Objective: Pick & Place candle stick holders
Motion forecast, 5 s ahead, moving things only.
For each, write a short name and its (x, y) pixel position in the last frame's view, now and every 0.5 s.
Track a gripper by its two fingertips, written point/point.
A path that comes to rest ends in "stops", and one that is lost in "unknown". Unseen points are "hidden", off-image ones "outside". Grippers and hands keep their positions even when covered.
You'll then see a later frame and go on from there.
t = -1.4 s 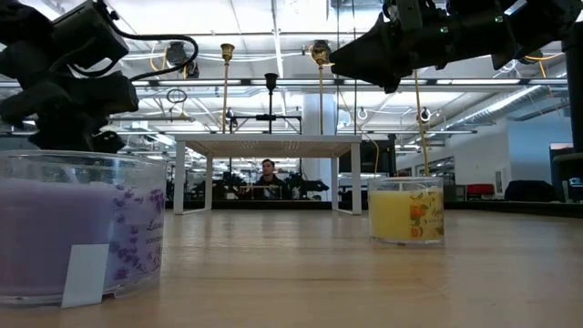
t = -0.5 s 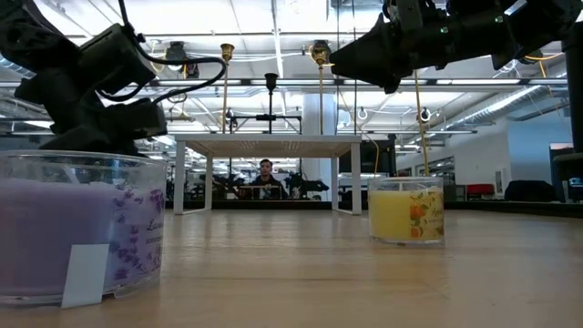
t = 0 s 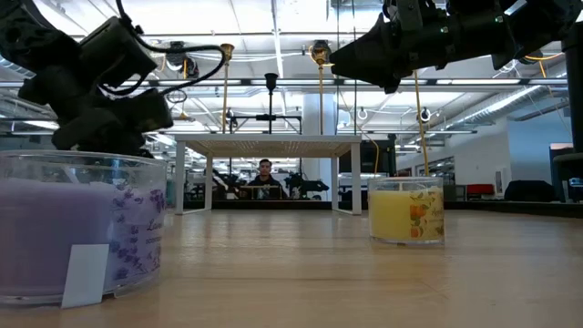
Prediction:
robot's left gripper: (166, 208)/(155, 205) (219, 132)/(204, 125) (230, 97)/(229, 98) (216, 125)/(221, 127) (222, 123)/(228, 123) (222, 121)/(228, 122) (219, 103)/(229, 100) (197, 67)/(173, 45) (153, 72)/(92, 41) (139, 90)/(76, 60) (149, 93)/(93, 67)
robot's right gripper: (328, 56)/(330, 67) (328, 56)/(330, 67) (328, 57)/(330, 67) (328, 57)/(330, 67) (328, 57)/(330, 67) (328, 57)/(330, 67) (328, 57)/(330, 67) (328, 57)/(330, 67) (328, 56)/(330, 68) (344, 38)/(336, 58) (378, 95)/(346, 123)

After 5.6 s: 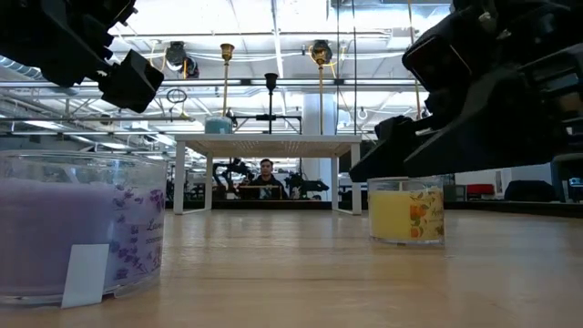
yellow candle in glass holder: (406, 210) (382, 174) (357, 137) (332, 83) (343, 95) (341, 108) (333, 118) (326, 127) stops
robot's left gripper: (151, 94)/(97, 68) (151, 94)/(97, 68) (151, 94)/(97, 68) (151, 94)/(97, 68) (159, 95)/(110, 72) (178, 92)/(139, 77) (178, 92)/(140, 78) (180, 94)/(144, 80) (180, 95)/(144, 80) (157, 92)/(109, 67) (126, 83)/(61, 45)
robot's right gripper: (394, 174)/(347, 183) (406, 234)/(361, 227) (364, 205)/(342, 206) (322, 92)/(316, 106) (332, 97)/(340, 102) (333, 108)/(341, 114) (325, 121)/(334, 127) (319, 134)/(329, 138) (318, 133)/(330, 137) (322, 122)/(334, 126) (333, 104)/(340, 109)

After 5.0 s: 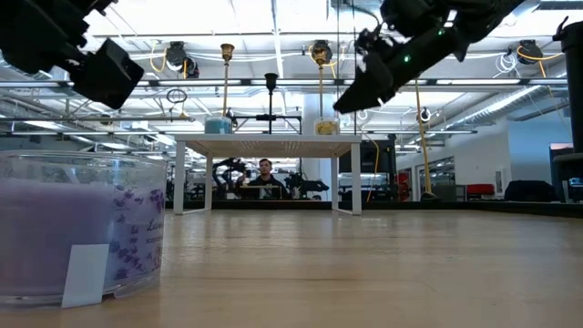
purple candle in glass holder: (77, 228) (77, 228) (75, 229) (103, 228) (164, 224) (247, 220) (250, 221) (253, 222) (256, 223) (258, 223) (253, 223)
robot's left gripper: (126, 83)/(61, 45) (99, 110)/outside (125, 179)/outside (150, 188)/(12, 178) (201, 203)/(90, 207) (266, 202)/(216, 207) (230, 177)/(133, 176) (262, 156)/(170, 157) (270, 152)/(181, 167) (250, 119)/(135, 135) (212, 142)/(149, 154)
robot's right gripper: (333, 104)/(340, 109) (351, 88)/(346, 104) (386, 67)/(362, 93) (383, 65)/(361, 92) (403, 95)/(349, 130) (381, 125)/(332, 151) (377, 130)/(330, 153) (382, 130)/(303, 156) (339, 203)/(289, 210) (322, 208)/(283, 213) (322, 208)/(283, 213)

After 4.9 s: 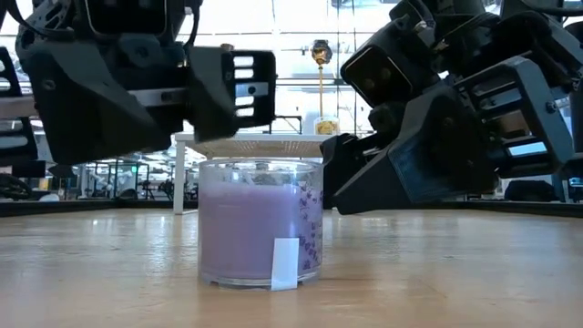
purple candle in glass holder: (261, 223) (224, 221) (231, 218) (248, 206) (240, 141) (268, 87) (278, 107) (274, 125) stops
robot's left gripper: (221, 119)/(147, 133) (209, 164)/(159, 177) (219, 175)/(176, 187) (206, 187)/(203, 188) (209, 111)/(208, 111) (265, 70)/(264, 70) (277, 102)/(277, 102) (274, 120)/(273, 120) (272, 120)/(272, 119) (272, 117)/(272, 116) (261, 66)/(259, 64)
robot's right gripper: (322, 208)/(282, 213) (322, 219)/(285, 221) (326, 220)/(286, 222) (324, 220)/(285, 222) (340, 242)/(301, 239) (337, 239)/(298, 235) (337, 243)/(299, 238) (343, 249)/(303, 242) (342, 247)/(303, 241) (341, 245)/(302, 240) (344, 174)/(303, 178)

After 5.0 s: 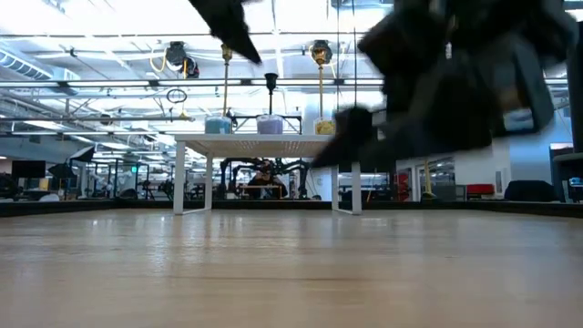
robot's left gripper: (261, 66)/(259, 64) (181, 13)/(176, 8) (148, 38)/(148, 37) (139, 60)/(138, 59) (149, 86)/(148, 85) (147, 90)/(145, 89) stops
robot's right gripper: (344, 174)/(303, 178) outside (415, 11)/(415, 11) (450, 68)/(450, 69) (466, 106)/(466, 106) (466, 129)/(466, 129) stops

